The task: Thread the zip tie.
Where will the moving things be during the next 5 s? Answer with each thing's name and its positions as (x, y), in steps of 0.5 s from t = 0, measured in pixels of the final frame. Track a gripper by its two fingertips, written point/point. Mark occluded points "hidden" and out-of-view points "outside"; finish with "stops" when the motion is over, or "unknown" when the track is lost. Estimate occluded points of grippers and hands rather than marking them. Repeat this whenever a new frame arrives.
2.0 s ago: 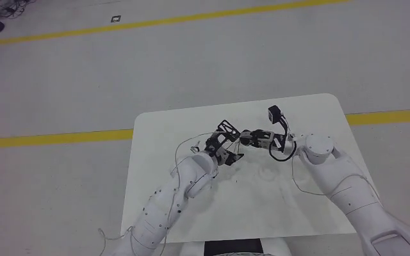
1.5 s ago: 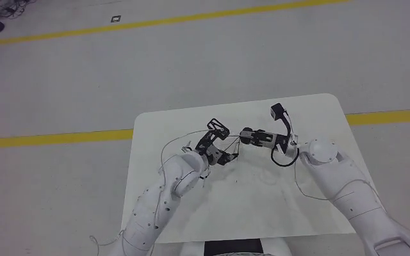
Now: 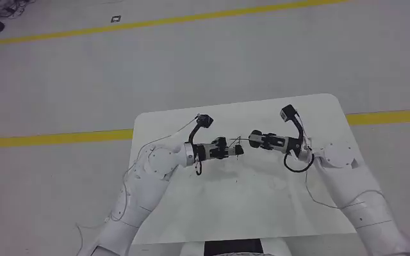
black zip tie: (242, 139) (244, 139) (243, 140) (238, 144) (233, 148) (232, 149) (233, 148) (230, 148) (232, 150) stops
robot's left gripper: (226, 144)/(243, 150) (229, 147)/(234, 142) (233, 150)/(234, 140) (235, 150)/(231, 136) (237, 152)/(231, 136) (233, 149)/(228, 135) (234, 151)/(230, 137) (238, 152)/(233, 138) (238, 150)/(235, 139) (238, 150)/(236, 140) (240, 151)/(239, 142)
robot's right gripper: (249, 137)/(249, 137) (252, 137)/(252, 137) (251, 136)/(251, 137) (245, 142)/(245, 142) (239, 146)/(239, 146) (238, 147)/(238, 147) (240, 145)/(240, 145) (237, 146)/(237, 147) (239, 149)/(239, 149) stops

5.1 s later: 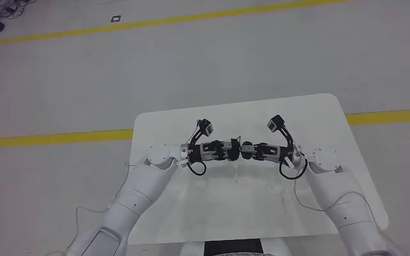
robot's left gripper: (240, 150)/(239, 143) (240, 150)/(240, 145) (240, 150)/(240, 146) (240, 149)/(240, 149) (240, 152)/(240, 145) (241, 151)/(241, 147) (242, 151)/(242, 149) (241, 150)/(241, 150) (236, 146)/(236, 146) (237, 150)/(237, 150) (241, 151)/(241, 151)
robot's right gripper: (240, 148)/(240, 149) (240, 148)/(240, 148) (240, 148)/(240, 149) (239, 147)/(239, 148) (241, 146)/(241, 147) (241, 147)/(241, 147) (241, 147)/(241, 147) (241, 146)/(241, 147) (262, 136)/(254, 150) (265, 133)/(255, 151) (265, 133)/(255, 151)

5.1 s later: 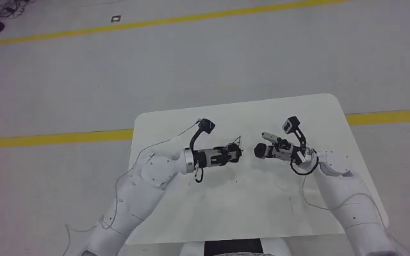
black zip tie: (232, 152) (227, 148) (214, 140) (211, 140) (207, 139) (200, 138) stops
robot's left gripper: (242, 152)/(242, 153) (239, 148)/(239, 148) (221, 137)/(221, 137) (220, 138)/(220, 138) (220, 137)/(220, 137) (208, 136)/(208, 136) stops
robot's right gripper: (265, 133)/(255, 151) (265, 133)/(255, 151) (265, 133)/(255, 151) (238, 138)/(246, 157) (235, 134)/(244, 153) (222, 134)/(240, 152) (217, 137)/(239, 152) (214, 138)/(237, 150) (218, 142)/(230, 148) (223, 144)/(235, 149) (229, 145)/(238, 148)

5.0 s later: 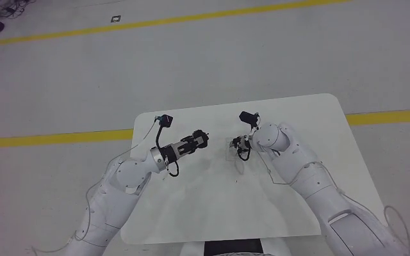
robot's right gripper: (229, 145)/(238, 148) (228, 144)/(238, 146) (228, 146)/(235, 148) (235, 149)/(242, 152) (233, 147)/(240, 149) (243, 142)/(250, 145) (251, 141)/(259, 145) (246, 139)/(254, 143) (241, 133)/(247, 136) (239, 126)/(247, 130) (234, 136)/(241, 139)

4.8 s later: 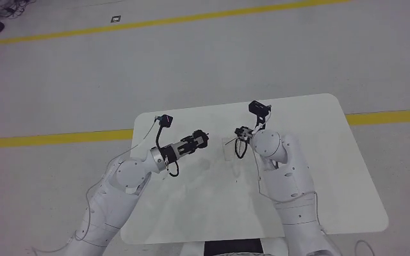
black zip tie: (199, 139) (199, 139) (199, 139) (177, 138) (164, 137) stops
black zip tie: (234, 140) (234, 140) (234, 140) (234, 140) (234, 140) (233, 140) hidden hidden (223, 143) stops
robot's left gripper: (208, 136)/(208, 136) (208, 136)/(208, 136) (208, 136)/(208, 136) (191, 133)/(191, 133) (171, 133)/(171, 133) stops
robot's right gripper: (234, 131)/(241, 134) (234, 137)/(243, 140) (222, 134)/(253, 141) (222, 133)/(253, 141) (222, 133)/(253, 141) (219, 137)/(253, 141) (214, 142)/(247, 144) (212, 144)/(244, 145) (215, 145)/(245, 147) (222, 146)/(242, 147) (224, 145)/(245, 145)

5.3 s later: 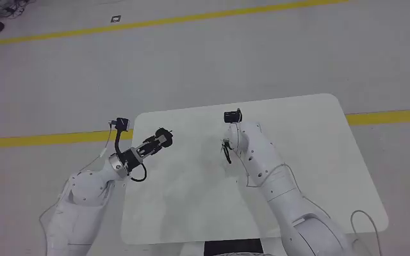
robot's right gripper: (224, 146)/(247, 145) (225, 147)/(246, 146) (226, 146)/(242, 146) (228, 146)/(243, 145) (229, 147)/(246, 145) (224, 145)/(242, 145) (223, 148)/(240, 148) (230, 147)/(234, 147) (227, 146)/(238, 146) (227, 148)/(239, 147) (233, 147)/(233, 147)

